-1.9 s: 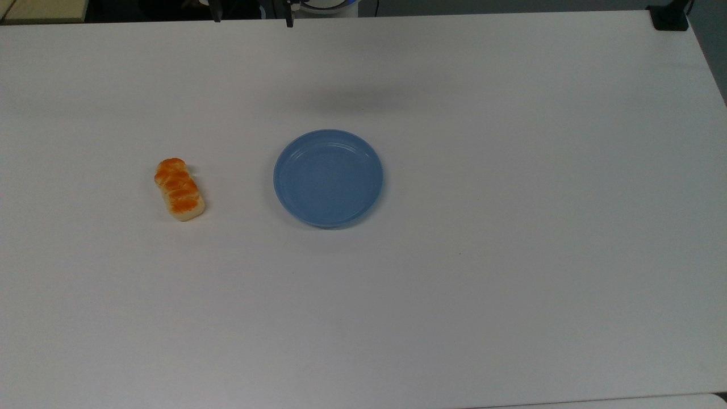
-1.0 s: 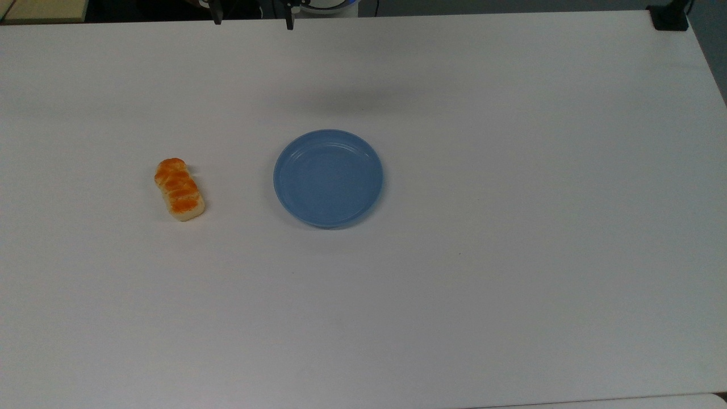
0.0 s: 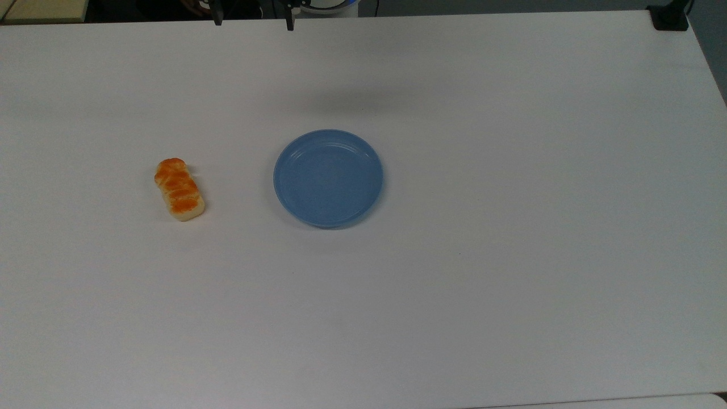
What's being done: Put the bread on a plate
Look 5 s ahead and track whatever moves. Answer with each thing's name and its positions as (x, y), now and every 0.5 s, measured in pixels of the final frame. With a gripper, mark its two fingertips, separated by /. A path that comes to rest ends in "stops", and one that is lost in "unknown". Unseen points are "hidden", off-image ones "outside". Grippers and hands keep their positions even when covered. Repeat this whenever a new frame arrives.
gripper: (223, 23)/(287, 28) (223, 23)/(287, 28) (223, 24)/(288, 28) (223, 24)/(288, 28) (223, 24)/(288, 28) (223, 24)/(288, 28) (223, 24)/(287, 28) (156, 31)/(221, 34) (129, 106)/(191, 105) (127, 133)/(186, 129) (134, 161)/(189, 156)

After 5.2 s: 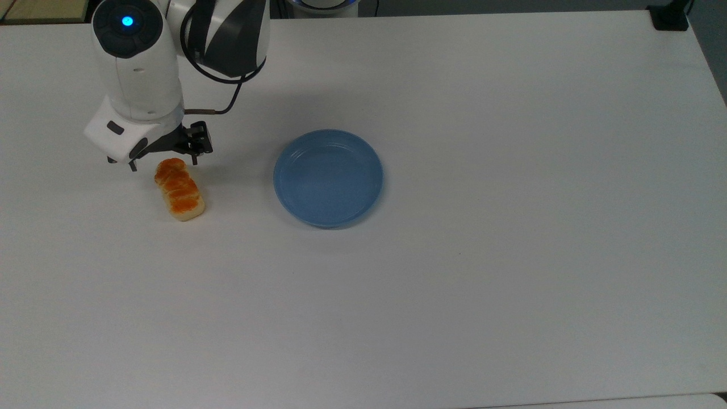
golden bread roll: (179, 189) (179, 189) (179, 189) (179, 189) (184, 188) (206, 176) (265, 143) (324, 147) (327, 161) (324, 174) (324, 177)
gripper: (139, 167)/(193, 161) (151, 174)/(203, 167) (154, 187)/(206, 182) (153, 189)/(204, 184) (170, 196)/(206, 192) (189, 183)/(211, 179) (253, 146)/(277, 144) (321, 149)/(344, 148) (315, 161)/(337, 161) (312, 176)/(333, 178) (298, 173)/(336, 178)

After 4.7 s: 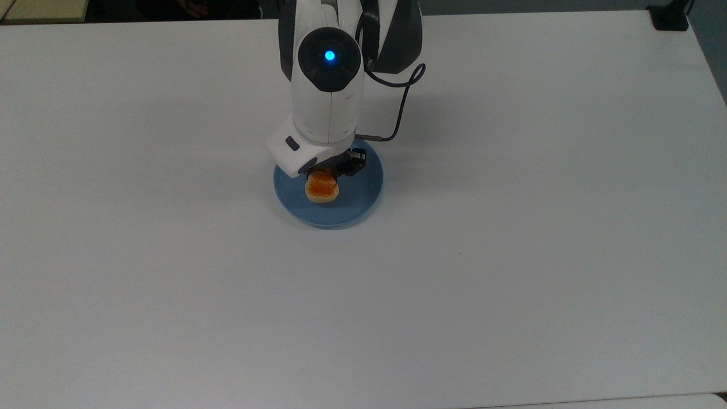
gripper: (311, 176)/(333, 178) (297, 173)/(335, 178) (279, 152)/(324, 160) (206, 37)/(272, 47) outside outside outside outside outside outside/(273, 3) outside/(268, 3)

